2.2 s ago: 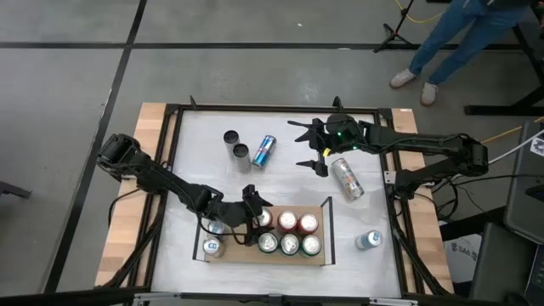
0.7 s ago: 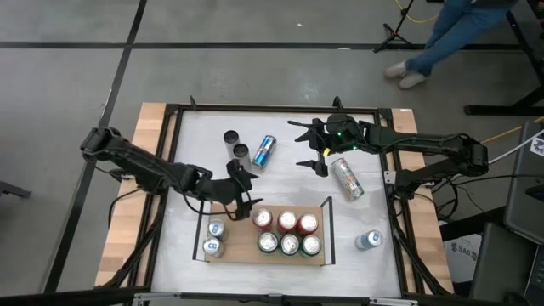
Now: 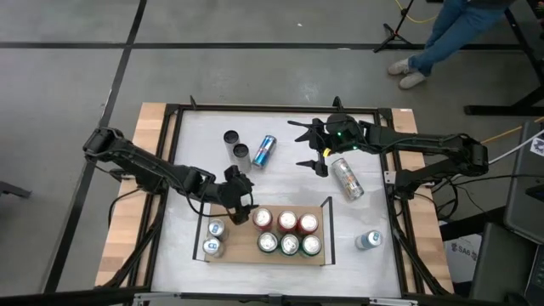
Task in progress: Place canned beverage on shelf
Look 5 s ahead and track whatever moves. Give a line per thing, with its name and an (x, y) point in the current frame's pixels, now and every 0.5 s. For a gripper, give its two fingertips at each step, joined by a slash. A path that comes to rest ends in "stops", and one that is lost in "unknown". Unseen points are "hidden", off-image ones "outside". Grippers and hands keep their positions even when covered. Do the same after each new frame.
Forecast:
robot's left gripper: (254, 185)/(259, 205) (260, 191)/(264, 211) (263, 192)/(267, 211) (263, 190)/(267, 210) (264, 176)/(270, 194) (261, 152)/(270, 168) (245, 135)/(258, 145) (226, 144)/(242, 148) (232, 146)/(248, 149) (234, 147)/(251, 151) (237, 150)/(254, 154)

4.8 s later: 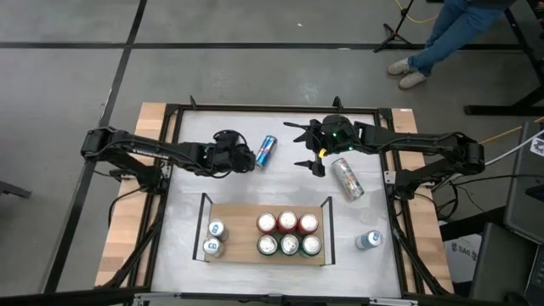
robot's left gripper: (236, 148)/(253, 152) (239, 152)/(255, 157) (240, 153)/(253, 156) (242, 154)/(254, 159) (257, 163)/(265, 173) (264, 169)/(266, 182) (265, 170)/(265, 183) (265, 168)/(265, 182) (265, 166)/(266, 184) (265, 166)/(267, 183) (265, 159)/(271, 174)

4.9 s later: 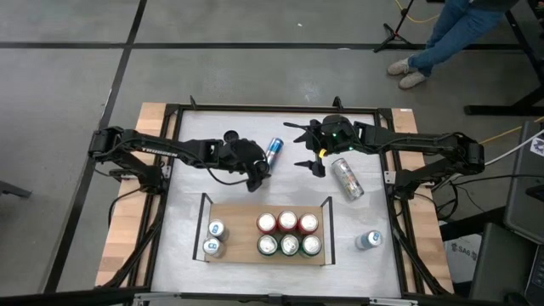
grey can with black top: hidden (262, 173) (263, 174) (263, 175) (263, 175) (263, 176) (261, 178) (254, 186) (247, 194) (238, 214) (242, 235)
robot's left gripper: (265, 159)/(271, 175) (262, 159)/(271, 174) (262, 160)/(270, 176) (262, 161)/(270, 176) (260, 161)/(269, 176) (260, 165)/(267, 176) (260, 165)/(267, 175) (259, 163)/(265, 174) (246, 171)/(249, 184) (237, 199)/(237, 213) (242, 222)/(241, 237)

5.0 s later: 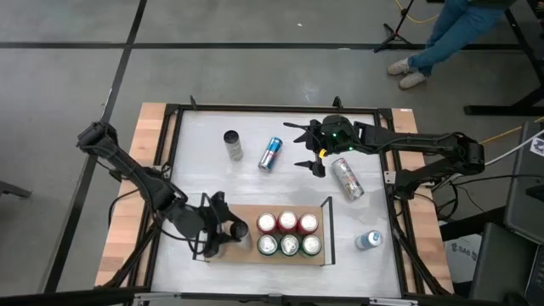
robot's left gripper: (242, 222)/(241, 237) (245, 231)/(243, 248) (246, 230)/(243, 248) (246, 230)/(243, 248) (246, 228)/(243, 250) (245, 222)/(242, 245) (241, 161)/(246, 181) (234, 123)/(243, 140) (228, 120)/(237, 136) (231, 126)/(240, 140) (228, 130)/(236, 144)

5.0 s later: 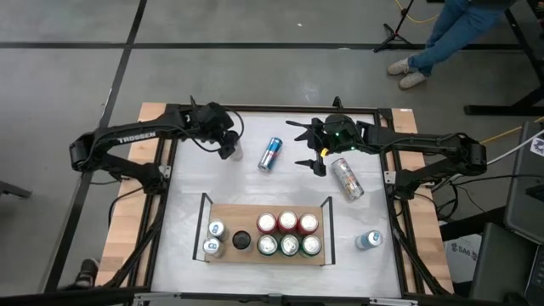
grey can with black top: (233, 145) (232, 145) (232, 145) (238, 157) (243, 179) (242, 212) (243, 222) stops
robot's left gripper: (228, 130)/(236, 144) (230, 135)/(238, 148) (230, 133)/(238, 146) (235, 145)/(240, 156) (246, 166)/(247, 179) (245, 195)/(245, 210) (246, 210)/(245, 224) (245, 209)/(243, 226) (245, 208)/(243, 226) stops

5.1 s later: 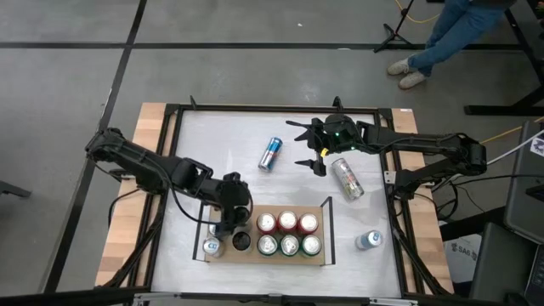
robot's left gripper: (248, 203)/(246, 224) (246, 174)/(247, 195) (244, 183)/(245, 203) (246, 191)/(246, 211) (247, 188)/(248, 208) (263, 159)/(264, 178) (266, 135)/(269, 153) stops
robot's right gripper: (295, 162)/(295, 141) (295, 162)/(295, 141) (295, 162)/(295, 141) (295, 162)/(295, 141) (296, 161)/(296, 140) (317, 153)/(325, 135) (342, 167)/(354, 152) (348, 178)/(362, 167) (342, 181)/(356, 172) (341, 182)/(355, 174) (340, 181)/(350, 175)

